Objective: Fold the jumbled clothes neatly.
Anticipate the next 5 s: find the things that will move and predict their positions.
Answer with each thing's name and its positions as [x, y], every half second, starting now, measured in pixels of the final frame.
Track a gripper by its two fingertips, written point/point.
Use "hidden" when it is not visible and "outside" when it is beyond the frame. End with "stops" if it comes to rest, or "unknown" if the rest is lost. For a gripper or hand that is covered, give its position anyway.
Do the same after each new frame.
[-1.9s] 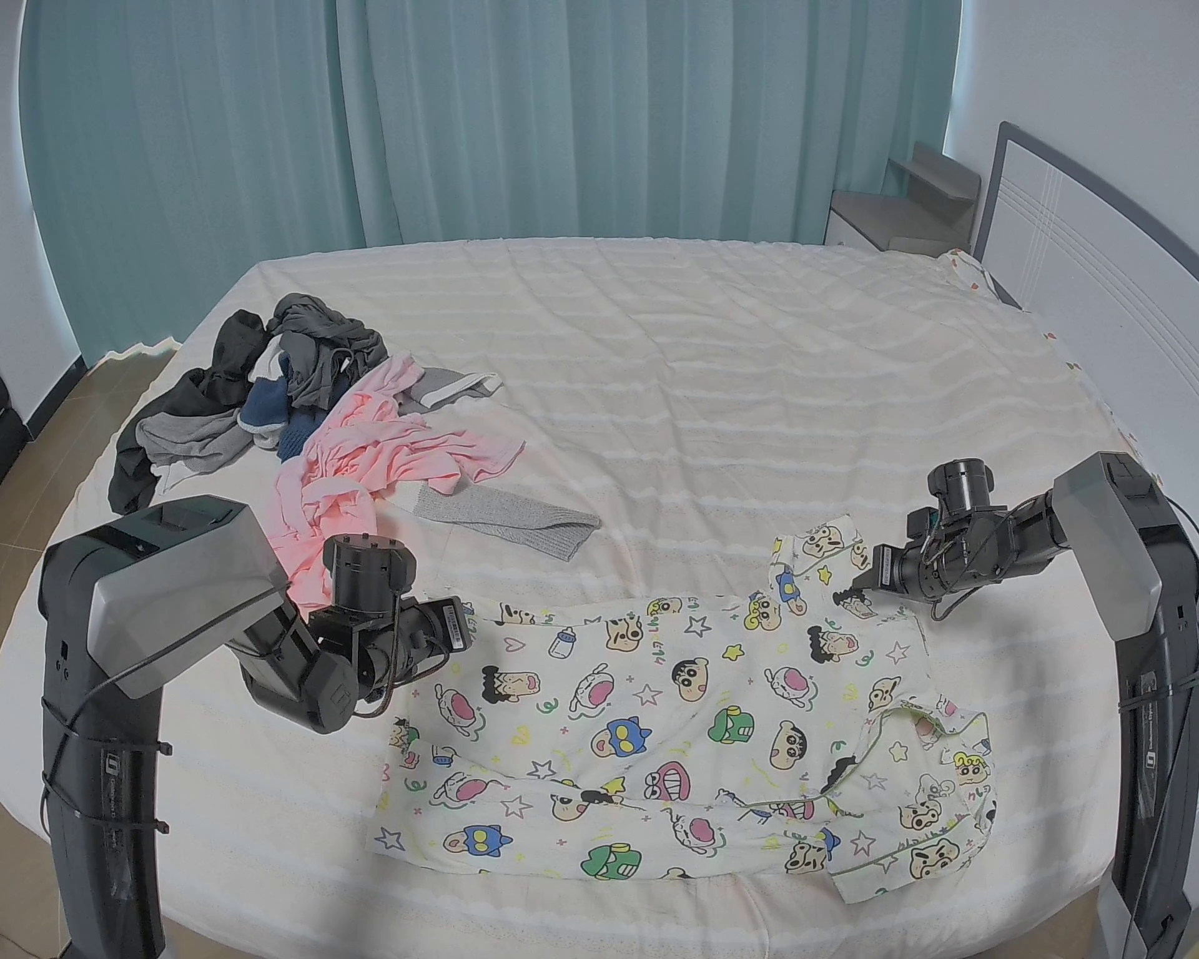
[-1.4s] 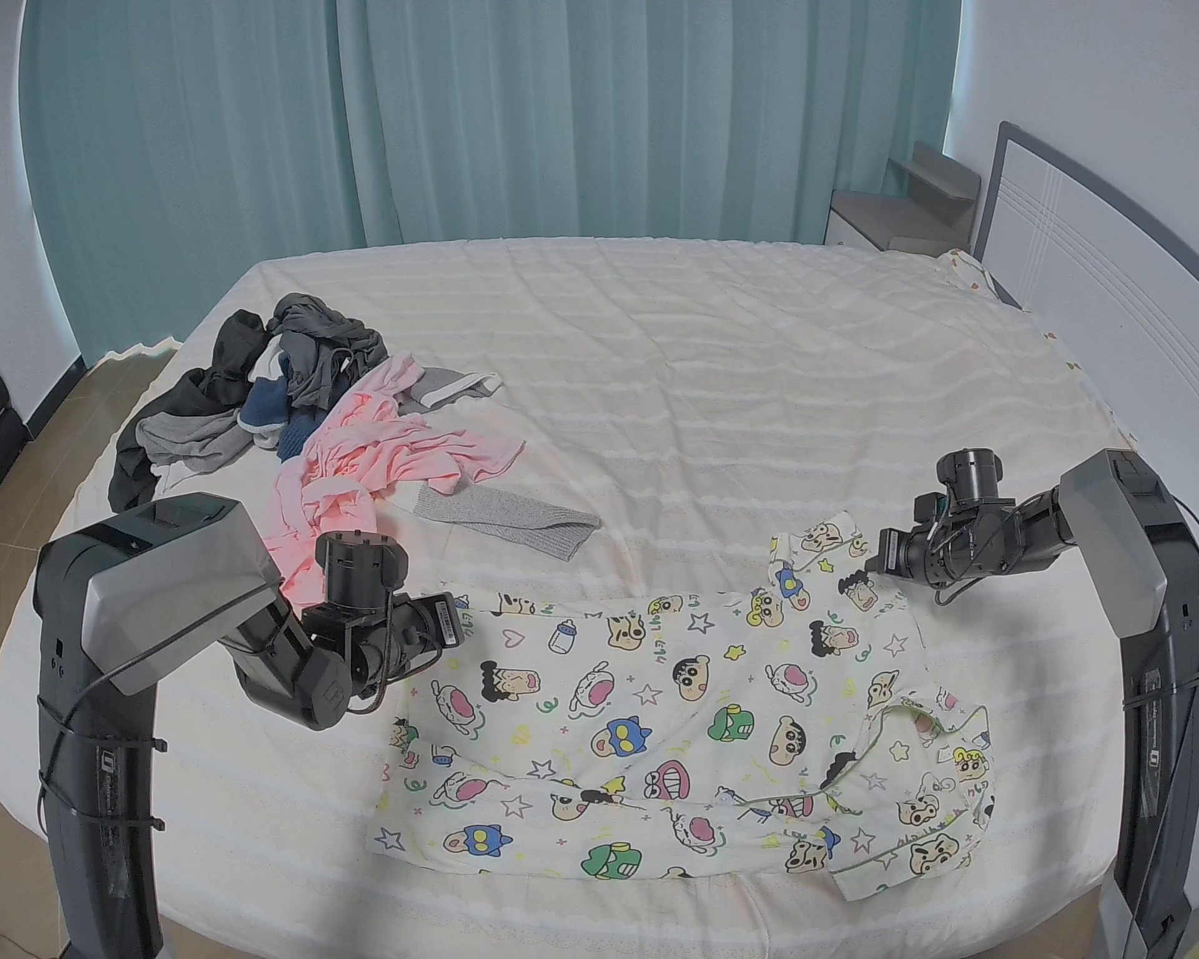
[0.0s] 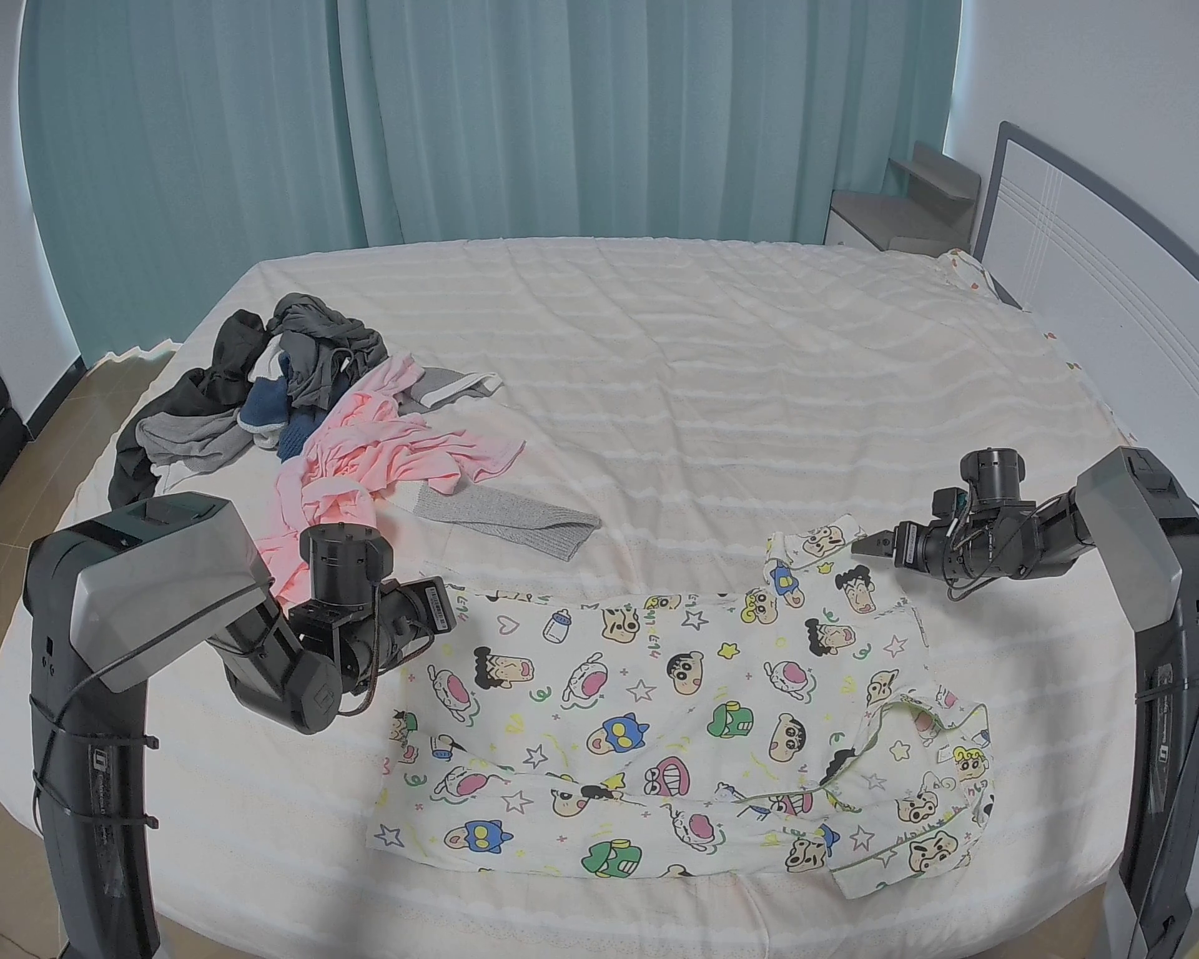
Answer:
white cartoon-print shirt: [686, 723] [686, 723] [686, 723] [685, 727] [684, 732] [684, 747] [687, 763] [688, 773] stops
robot's left gripper: [425, 584]/[429, 583] [423, 587]/[427, 586] [423, 588]/[427, 587] [416, 587]/[420, 586] [414, 603]/[419, 602] [405, 627]/[409, 626] [400, 660]/[405, 660] [410, 699]/[414, 699] [410, 720]/[415, 720] [410, 725]/[415, 725] [364, 713]/[445, 719]
robot's right gripper: [854, 538]/[905, 552] [813, 543]/[865, 556] [841, 541]/[843, 542] [850, 539]/[853, 540] [875, 556]/[876, 557] [908, 600]/[910, 600] [911, 657]/[912, 657] [911, 699]/[912, 699] [911, 736]/[913, 735] [910, 744]/[912, 744] [900, 745]/[936, 735]

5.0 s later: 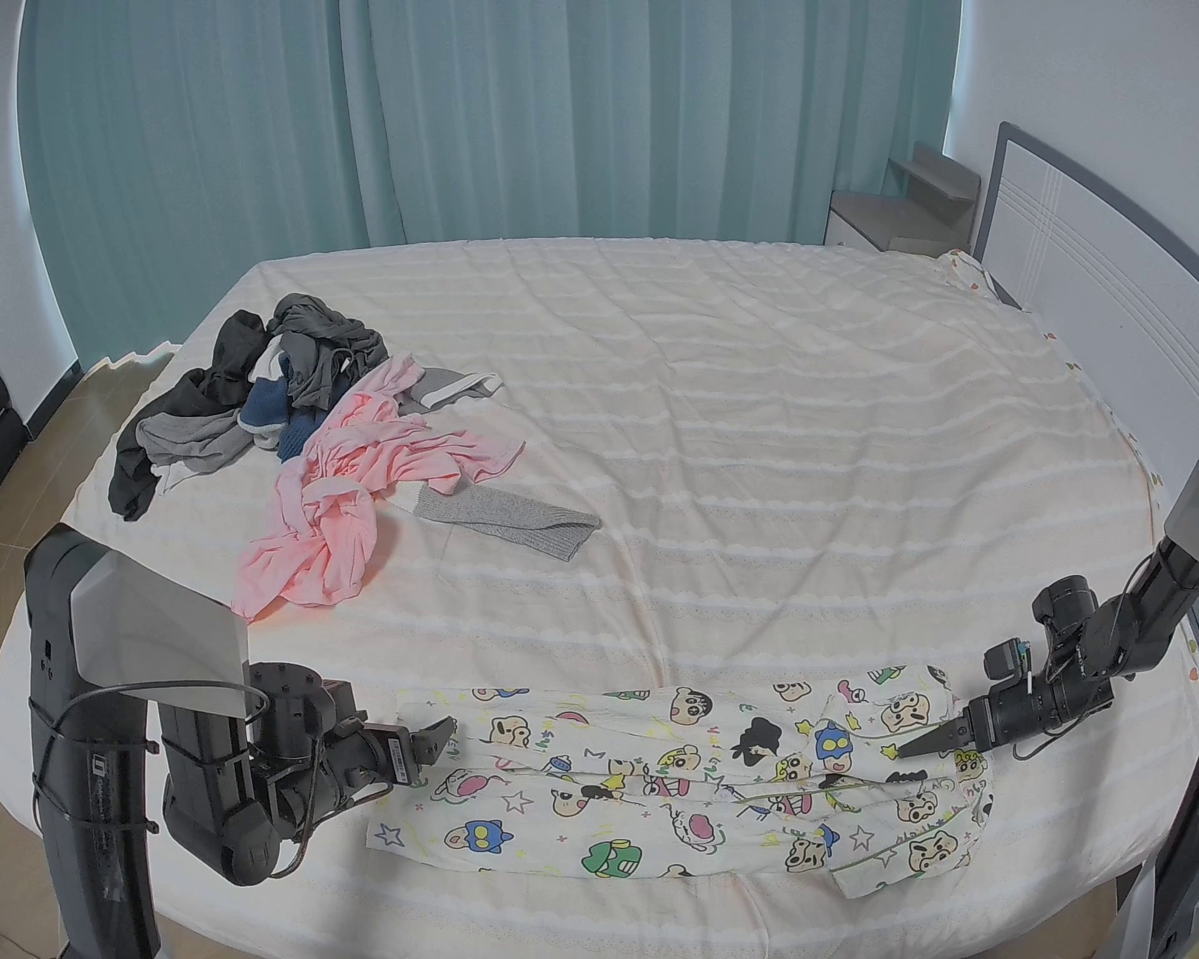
robot's left gripper: [364, 713]/[445, 719] [326, 652]/[405, 637] [293, 652]/[350, 596] [300, 691]/[356, 633] [302, 694]/[360, 636] [304, 695]/[362, 638] [304, 696]/[362, 638] [308, 701]/[366, 644] stops
robot's right gripper: [900, 745]/[936, 735] [939, 695]/[976, 687] [893, 658]/[934, 634] [872, 693]/[915, 665] [879, 722]/[918, 691] [864, 751]/[906, 722] [862, 760]/[904, 730] [872, 722]/[914, 672] [880, 745]/[921, 688] [877, 747]/[915, 693] [903, 712]/[904, 709]

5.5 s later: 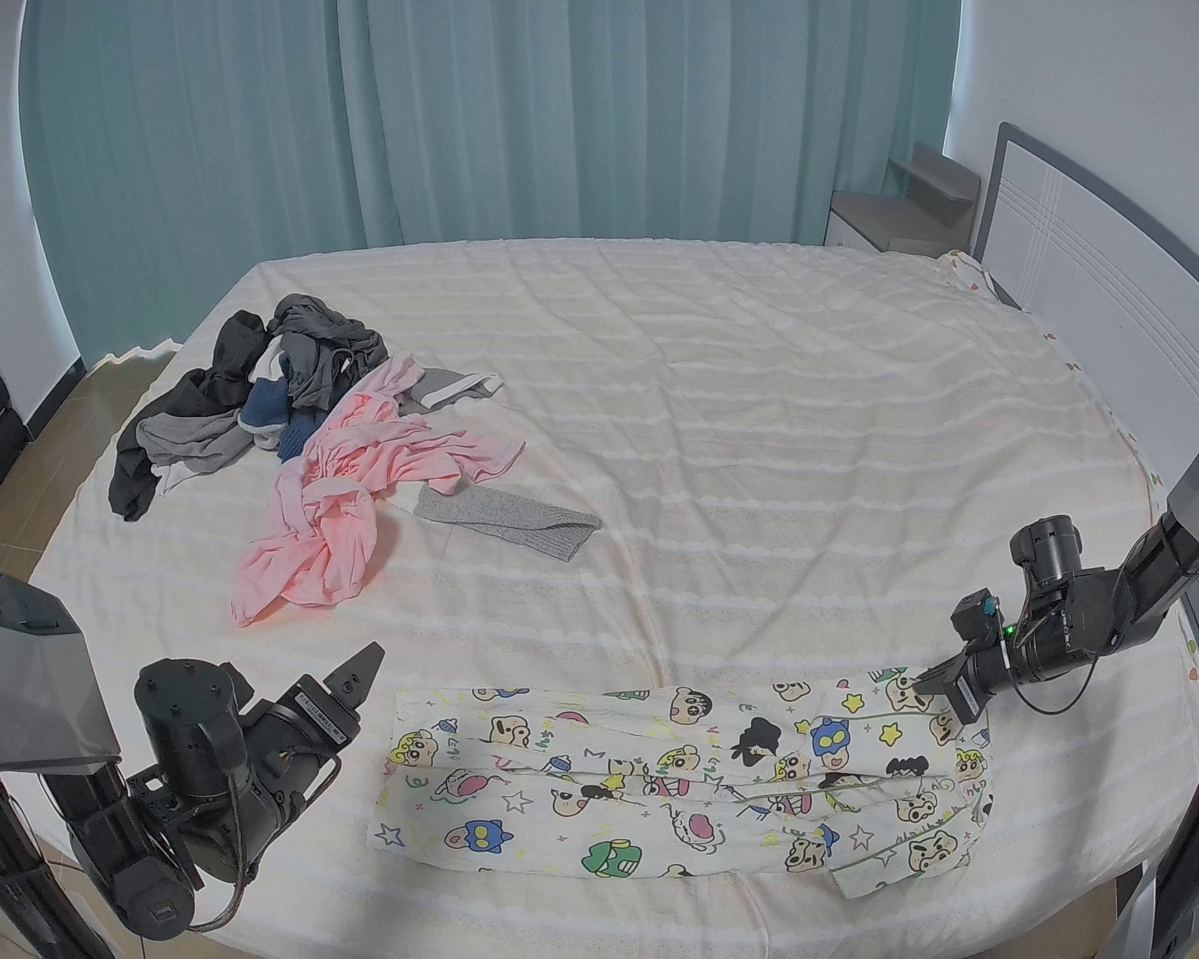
white cartoon-print shirt: [688, 779] [689, 777] [688, 779] [688, 779] [688, 779] [686, 762] [686, 748] stops
robot's left gripper: [311, 705]/[370, 649] [311, 704]/[370, 648] [311, 705]/[370, 649] [311, 705]/[370, 650] [314, 698]/[389, 660] [343, 699]/[427, 671] [340, 720]/[422, 694] [326, 726]/[396, 685] [325, 734]/[395, 693] stops
robot's right gripper: [914, 677]/[916, 674] [918, 659]/[920, 657] [909, 666]/[911, 664] [889, 684]/[935, 630] [948, 657]/[999, 609] [976, 715]/[1032, 691] [967, 759]/[1024, 734] [923, 796]/[979, 764] [899, 786]/[958, 753] [897, 787]/[957, 755] [886, 805]/[948, 766]

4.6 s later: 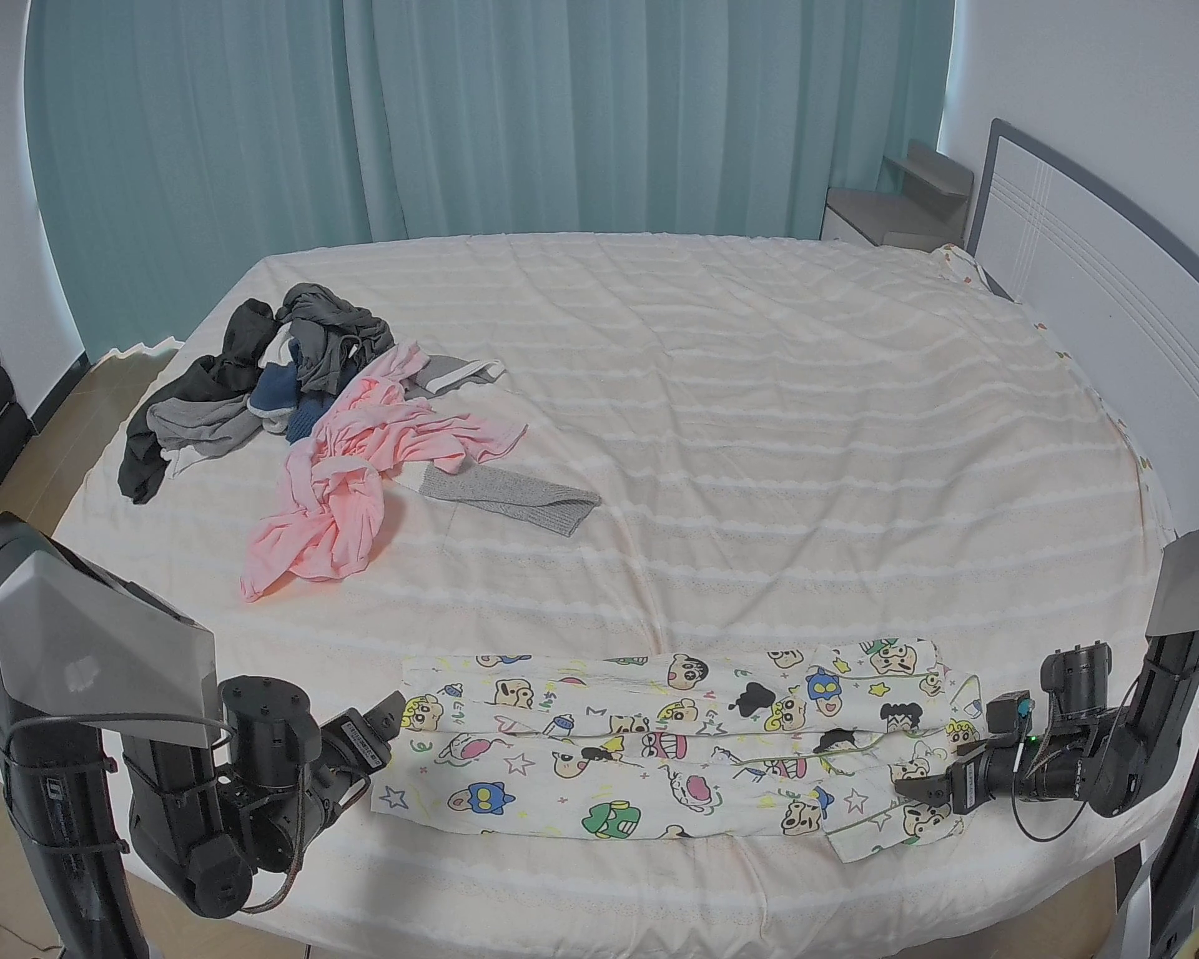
robot's left gripper: [323, 737]/[393, 696] [323, 736]/[393, 695] [322, 733]/[392, 692] [322, 714]/[403, 697] [346, 702]/[431, 695] [375, 694]/[454, 703] [390, 703]/[466, 713] [395, 713]/[470, 722] [402, 710]/[476, 719] [438, 716]/[456, 718] [437, 726]/[441, 727]
robot's right gripper: [897, 774]/[959, 741] [884, 813]/[946, 774] [891, 827]/[955, 791] [908, 761]/[974, 729] [977, 665]/[1044, 648] [1020, 647]/[1084, 641] [1017, 651]/[1081, 645] stops

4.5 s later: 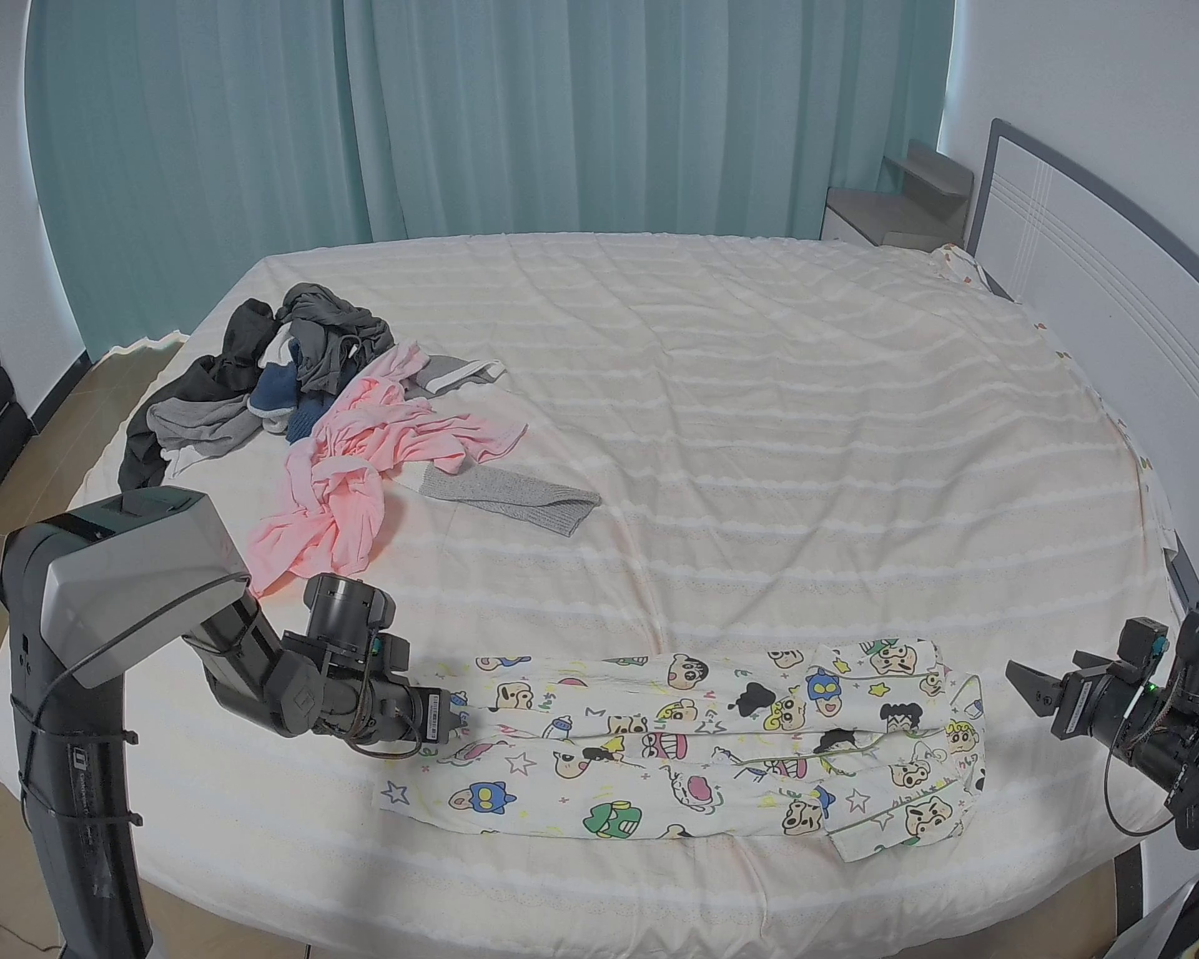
white cartoon-print shirt: [686, 744] [682, 744] [679, 745] [678, 744] [678, 744] [678, 744] [679, 744] [678, 743] [664, 741] [637, 739] [597, 735]
robot's left gripper: [438, 716]/[456, 718] [437, 726]/[441, 727] [411, 717]/[415, 717] [421, 702]/[430, 702] [387, 705]/[460, 706] [399, 721]/[472, 726] [437, 729]/[457, 731] [437, 729]/[441, 730] [414, 723]/[418, 723] [377, 712]/[381, 711] [327, 700]/[331, 700]

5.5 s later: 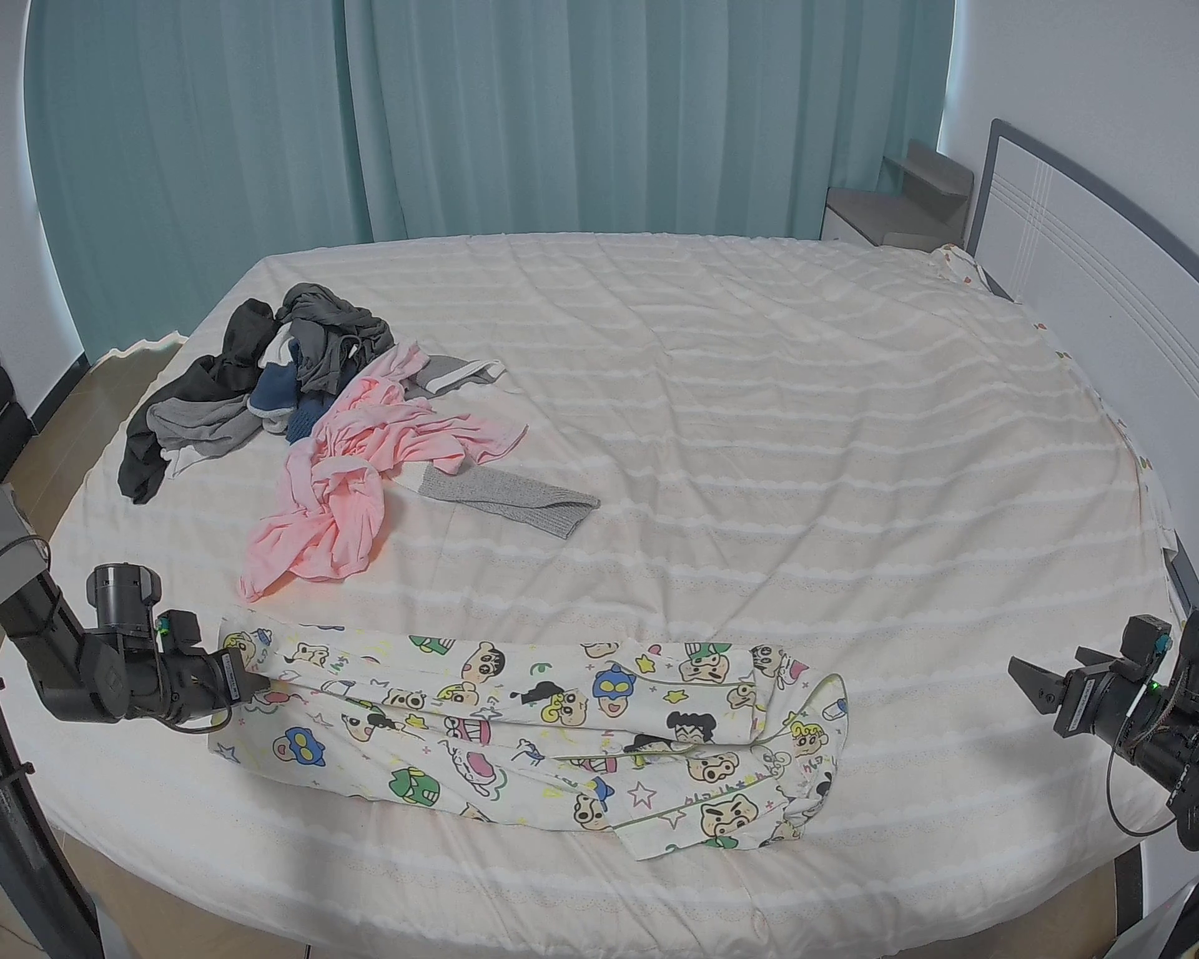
white cartoon-print shirt: [536, 730] [526, 729] [564, 723] [622, 706] [667, 716] [671, 723] [676, 731] stops
robot's left gripper: [260, 682]/[263, 680] [266, 658]/[269, 657] [370, 625]/[374, 624] [570, 579]/[576, 579] [696, 591]/[702, 590] [712, 594]/[749, 586] [691, 588]/[795, 561] [546, 610]/[646, 578] [371, 722]/[447, 671] [325, 746]/[388, 693] [322, 746]/[385, 693]
robot's right gripper: [1016, 651]/[1081, 643] [1017, 650]/[1081, 643] [1018, 649]/[1082, 643] [1017, 650]/[1082, 643] [1017, 651]/[1081, 644] [1016, 651]/[1081, 644] [1016, 652]/[1080, 645] [997, 660]/[1060, 652] [877, 697]/[944, 687] [788, 748]/[860, 744] [755, 767]/[831, 758]

